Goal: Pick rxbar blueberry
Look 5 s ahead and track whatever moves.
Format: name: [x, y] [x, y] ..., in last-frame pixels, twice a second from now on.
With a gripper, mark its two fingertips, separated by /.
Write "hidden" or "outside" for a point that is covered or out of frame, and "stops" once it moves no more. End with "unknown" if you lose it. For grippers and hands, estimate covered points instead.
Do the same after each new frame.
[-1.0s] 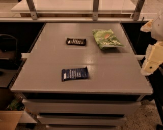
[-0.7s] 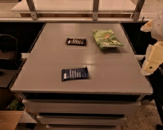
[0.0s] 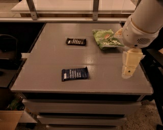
dark blue snack bar: [75, 74] [75, 74] [75, 74] [75, 74] [75, 74] [75, 74] [76, 74] [76, 74] [77, 74] [76, 68] [76, 62]
robot gripper: [126, 77]/[115, 36] [114, 80]/[100, 43] [103, 82]/[86, 49] [93, 85]/[75, 54] [88, 86]/[69, 56] [82, 87]/[65, 61] [76, 86]/[64, 69] [73, 83]/[66, 71] [72, 81]/[66, 71] [72, 76]/[66, 66] [72, 70]/[65, 60]

